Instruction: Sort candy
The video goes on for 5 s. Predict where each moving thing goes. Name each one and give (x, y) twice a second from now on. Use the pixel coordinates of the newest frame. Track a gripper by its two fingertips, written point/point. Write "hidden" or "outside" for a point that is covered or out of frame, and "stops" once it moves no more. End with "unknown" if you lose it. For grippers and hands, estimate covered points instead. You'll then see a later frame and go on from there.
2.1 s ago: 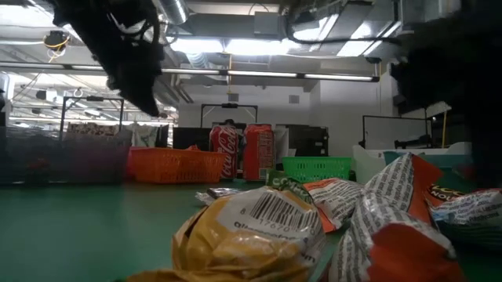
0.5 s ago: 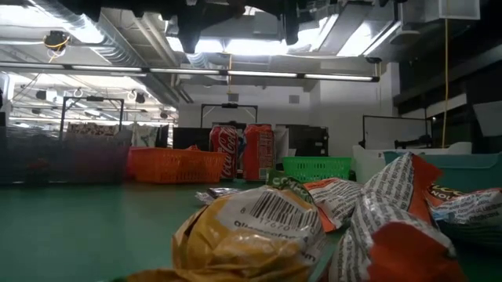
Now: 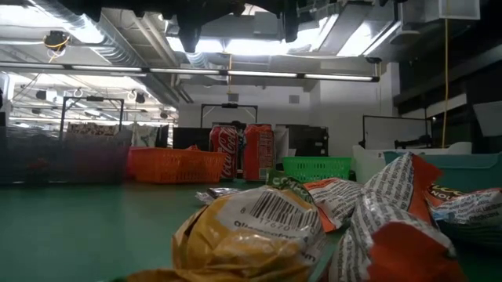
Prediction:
small reddish wrapped candy: (237, 6) (237, 5) (237, 5) hidden hidden (69, 153) (69, 163) (69, 168) stops
silver and brown candy bar: (225, 197) (225, 197) (225, 197) (225, 197) (225, 197) (225, 197) (225, 197) (230, 191) (226, 196) (225, 194) (224, 178)
robot's left gripper: (240, 2)/outside outside outside (170, 25)/(169, 21) (60, 113)/(60, 111) (72, 119)/(73, 116) (84, 118)/(86, 114) stops
robot's right gripper: outside outside outside outside (264, 28)/(264, 48) (244, 73)/(242, 91) (240, 137)/(228, 143) (250, 195)/(238, 193) (255, 201)/(243, 198) (253, 201)/(247, 200) (251, 181)/(245, 181)

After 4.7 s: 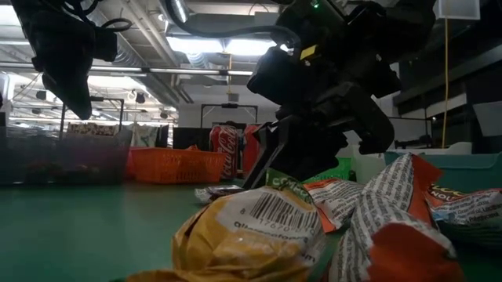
silver and brown candy bar: (225, 193) (224, 168) (275, 107) (343, 82) (402, 95) (439, 133) (448, 146) hidden hidden hidden hidden
robot's left gripper: (86, 117)/(88, 113) (88, 117)/(89, 113) (88, 117)/(90, 112) (111, 106)/(114, 99) (154, 65)/(156, 49) outside outside outside outside (271, 151)/(235, 144) (259, 171)/(227, 158)
robot's right gripper: (253, 198)/(246, 197) (243, 163)/(237, 165) (280, 100)/(271, 106) (351, 60)/(338, 67) (413, 89)/(405, 91) (458, 131)/(450, 130) (463, 138)/(455, 136) (470, 140)/(449, 135) (461, 140)/(440, 135) (455, 139)/(435, 136) (455, 139)/(435, 136)

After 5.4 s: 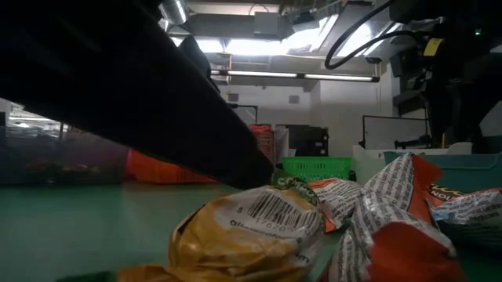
yellow and green wrapped candy: (244, 237) (257, 244) (263, 244) (242, 174) (221, 104) (201, 34) (102, 95) (76, 101) (74, 131) (80, 167) (80, 167)
orange and white candy packet: (395, 244) (395, 244) (416, 246) stops
robot's left gripper: (258, 176)/(233, 158) (245, 255)/(222, 270) (239, 263)/(233, 268) (244, 235)/(243, 235) (263, 56)/(263, 56) (204, 35)/(204, 35) (104, 91)/(104, 91) (79, 95)/(79, 95) (71, 106)/(70, 107) (97, 116)/(97, 119) (125, 114)/(127, 113)
robot's right gripper: (455, 139)/(435, 135) (452, 139)/(432, 135) (451, 139)/(432, 135) (446, 132)/(428, 130) (420, 97)/(405, 102) (383, 67)/(372, 82) (369, 55)/(359, 74) (347, 47)/(337, 71) (362, 65)/(334, 90) (383, 159)/(345, 163) (383, 197)/(338, 195)

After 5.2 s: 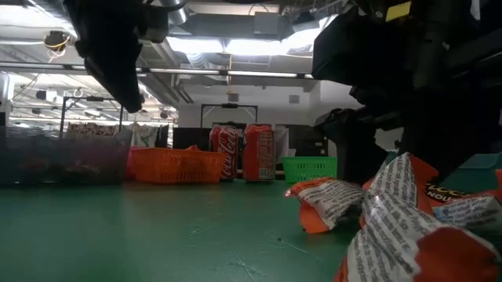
orange and white candy packet: (335, 203) (337, 203) (339, 204) (338, 204) (336, 204) (335, 203) (331, 201) (309, 178) (256, 127) (202, 77) (193, 62)
robot's left gripper: (134, 111)/(136, 110) (179, 83)/(182, 75) (179, 79)/(182, 71) (179, 79)/(182, 71) (179, 79)/(182, 71) (179, 79)/(183, 71) (180, 78)/(183, 70) (182, 76)/(186, 67) (198, 57)/(201, 45) (201, 50)/(202, 36) (187, 62)/(188, 49)
robot's right gripper: (385, 212)/(339, 206) (365, 210)/(349, 208) (365, 211)/(355, 210) (382, 210)/(344, 207) (366, 194)/(320, 186) (372, 214)/(320, 202) (357, 211)/(333, 205) (342, 197)/(336, 195) (276, 152)/(275, 150) (219, 93)/(220, 93) (209, 74)/(211, 74)

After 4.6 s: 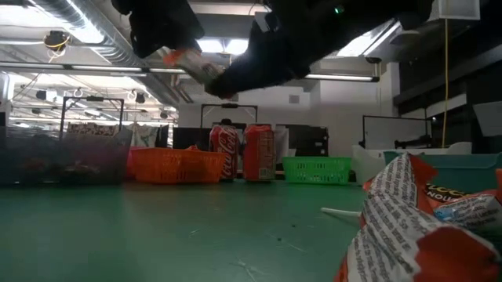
orange and white candy packet: (199, 70) (191, 60) (191, 60) (187, 79) (180, 111) (180, 118) hidden hidden hidden hidden hidden
orange Reese's nougat packet: (458, 212) (458, 212) (458, 212) (458, 212) (458, 212) (458, 212) (458, 212) (457, 213) (455, 214) (434, 200) (327, 141)
blue lollipop: (373, 215) (373, 215) (373, 215) (373, 215) (373, 215) (373, 215) (373, 215) (364, 215) (345, 213) (340, 211) (340, 211)
robot's left gripper: (199, 52)/(200, 38) (189, 61)/(190, 47) (189, 55)/(189, 53) (186, 66)/(186, 64) (179, 110)/(179, 110) (178, 113)/(179, 114) (179, 112)/(180, 113) (179, 112)/(180, 113) (179, 112)/(180, 113) (183, 107)/(184, 106) (169, 80)/(166, 72)
robot's right gripper: (214, 84)/(215, 85) (207, 68)/(208, 69) (205, 67)/(206, 68) (210, 48)/(217, 59) outside/(277, 21) (373, 16)/(372, 73) (422, 101)/(424, 141) (422, 193)/(425, 214) (421, 200)/(421, 204) (416, 180)/(416, 182) (267, 71)/(267, 73)

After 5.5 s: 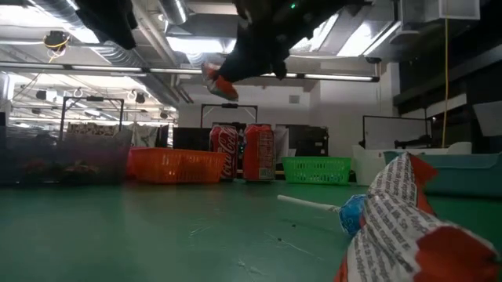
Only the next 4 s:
orange Reese's nougat packet: (220, 81) (213, 96) (206, 111) hidden hidden hidden hidden hidden hidden
blue lollipop: (340, 211) (340, 211) (340, 211) (340, 211) (340, 211) (340, 211) (340, 211) (312, 215) (312, 215)
robot's left gripper: (132, 47)/(124, 33) (142, 18)/outside (148, 19)/(142, 2) (154, 21)/(149, 5) (158, 23)/(154, 8) (159, 22)/(155, 7) (167, 10)/outside (170, 7)/outside (170, 7)/outside
robot's right gripper: (218, 74)/(219, 75) (207, 81)/(208, 82) (206, 104)/(208, 105) (204, 102)/(213, 105) (241, 70)/(238, 78) (324, 8)/(288, 15) (401, 89)/(338, 81) (360, 219)/(309, 202) (342, 197)/(301, 183)

